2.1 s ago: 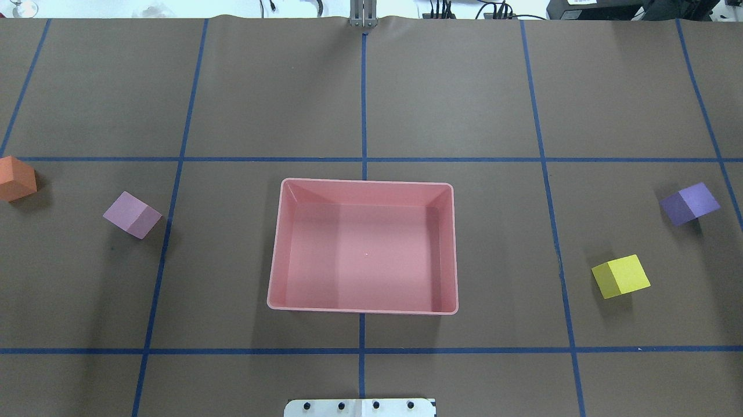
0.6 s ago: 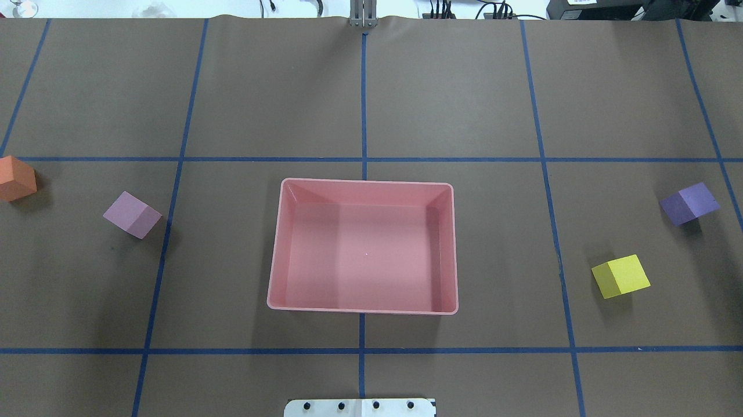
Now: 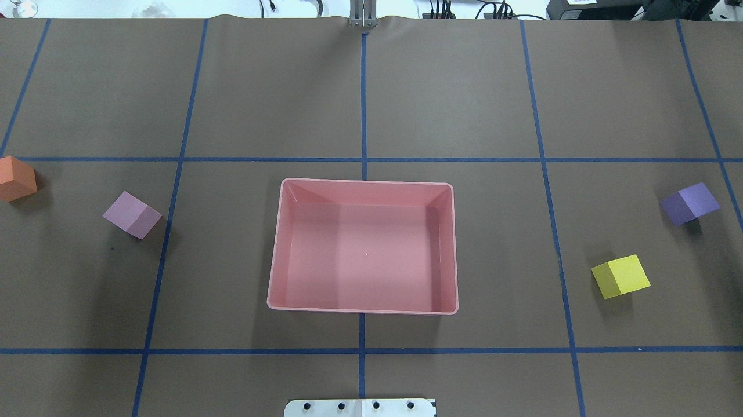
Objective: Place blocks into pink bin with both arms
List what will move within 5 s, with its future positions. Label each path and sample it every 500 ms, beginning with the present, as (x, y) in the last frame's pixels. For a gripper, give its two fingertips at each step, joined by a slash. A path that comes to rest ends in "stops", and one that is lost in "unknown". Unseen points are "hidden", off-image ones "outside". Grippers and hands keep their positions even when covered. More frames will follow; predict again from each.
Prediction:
orange block: (15, 178) (15, 178) (15, 178) (15, 178) (15, 178) (16, 180) (22, 180) (49, 160) (130, 151) (207, 149) (268, 180)
robot's left gripper: outside outside outside outside outside/(1, 191) (2, 168)/(16, 200) (17, 173)/(27, 195) (45, 150)/(56, 168) (98, 128)/(116, 139) (215, 147)/(238, 151) (309, 204)/(338, 209)

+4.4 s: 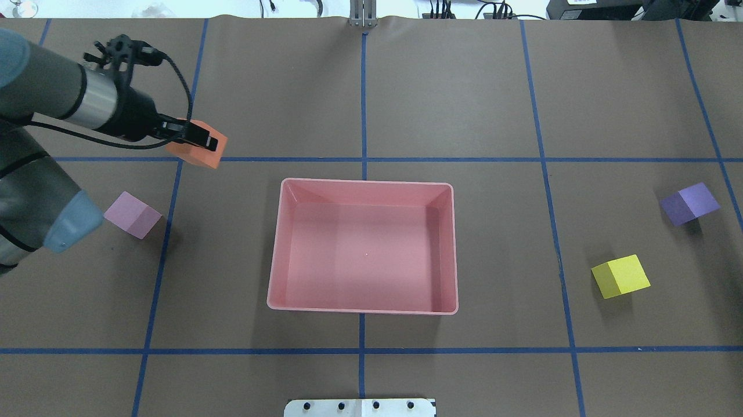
orange block: (197, 144) (258, 175) (319, 207) (366, 231) stops
robot's left gripper: (195, 142)/(218, 147) (300, 196)/(328, 201) (299, 210)/(345, 219) (182, 191)/(227, 213) (123, 178)/(163, 199) (112, 182)/(151, 200) (114, 187)/(151, 203) (113, 189)/(150, 205) (118, 196)/(154, 209) (121, 201)/(156, 213) (139, 205)/(161, 214)

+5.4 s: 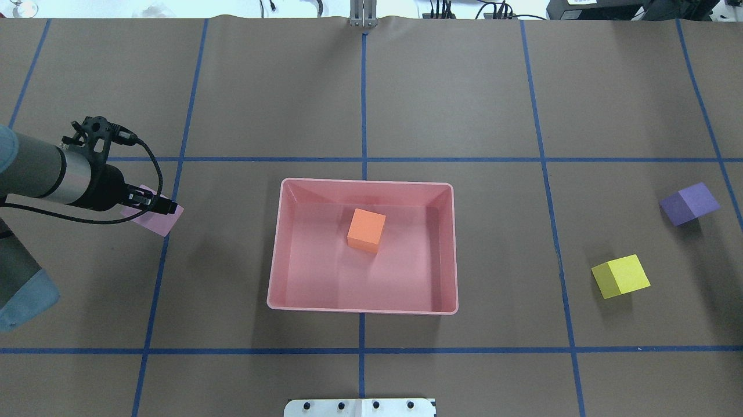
light pink block: (152, 211) (231, 217) (331, 256) (396, 274) stops
yellow block: (620, 277) (620, 277) (620, 277) (620, 277) (620, 277) (620, 277) (620, 277) (624, 275) (613, 270) (591, 260) (510, 228)
robot's left gripper: (154, 200)/(176, 207) (232, 204)/(259, 206) (328, 244)/(359, 245) (330, 245)/(381, 249) (318, 237)/(369, 243) (316, 237)/(367, 243) (314, 238)/(365, 244) (310, 239)/(361, 245) (252, 203)/(300, 217) (134, 148)/(175, 171) (84, 140)/(123, 164)
robot's right gripper: outside outside (695, 164)/(732, 160) (665, 205)/(705, 199) (624, 240)/(667, 237) (600, 266)/(644, 263) (606, 275)/(647, 267) (605, 277)/(643, 269) (603, 274)/(628, 269) (575, 261)/(602, 256) (496, 225)/(527, 226)

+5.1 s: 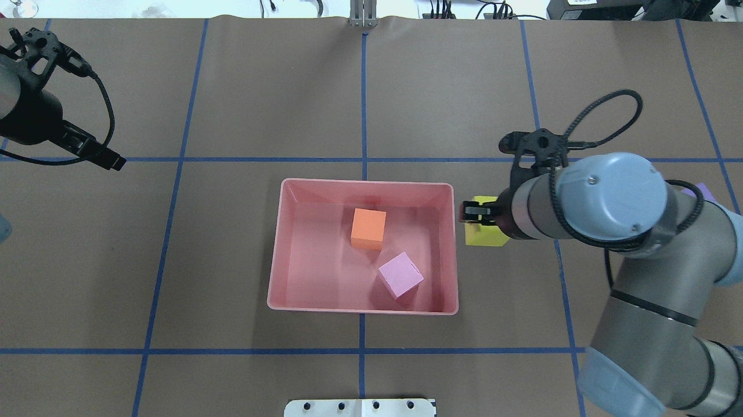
yellow block: (489, 221) (371, 222) (326, 264) (308, 286) stops
purple block: (690, 204) (690, 204) (690, 204) (690, 204) (690, 204) (690, 204) (690, 204) (690, 204) (690, 204) (686, 202) (666, 189)
robot's left gripper: (83, 140)/(122, 164) (83, 142)/(123, 165) (87, 143)/(128, 165) (97, 140)/(141, 157) (100, 139)/(144, 154) (106, 144)/(150, 160) (109, 147)/(153, 163) (110, 149)/(154, 165) stops
robot's right gripper: (473, 220)/(505, 222) (359, 213)/(392, 221) (316, 208)/(369, 227) (388, 162)/(444, 170) (505, 131)/(555, 125) (619, 148)/(664, 134) (680, 190)/(718, 173) (687, 197)/(723, 186) (679, 203)/(715, 192) (675, 215)/(712, 203) (654, 195)/(678, 188)

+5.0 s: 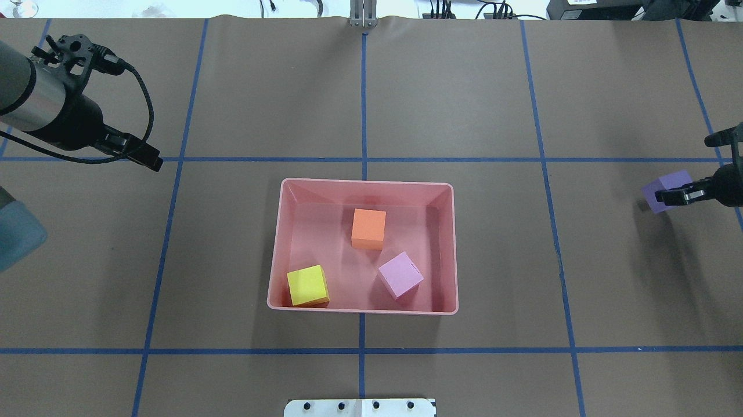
purple block: (669, 191) (609, 155) (524, 151) (435, 192) (407, 227) (402, 217) stops
robot's left gripper: (115, 150)/(159, 166) (114, 151)/(158, 167) (115, 151)/(158, 167) (115, 152)/(158, 168) (116, 154)/(160, 169) (110, 162)/(153, 175) (81, 174)/(126, 185) outside/(31, 173) outside outside outside
robot's right gripper: (657, 198)/(681, 190) (594, 153)/(619, 152) (503, 150)/(532, 157) (410, 189)/(442, 200) (420, 184)/(472, 194) (506, 145)/(557, 141) (632, 129)/(680, 117) outside outside outside outside

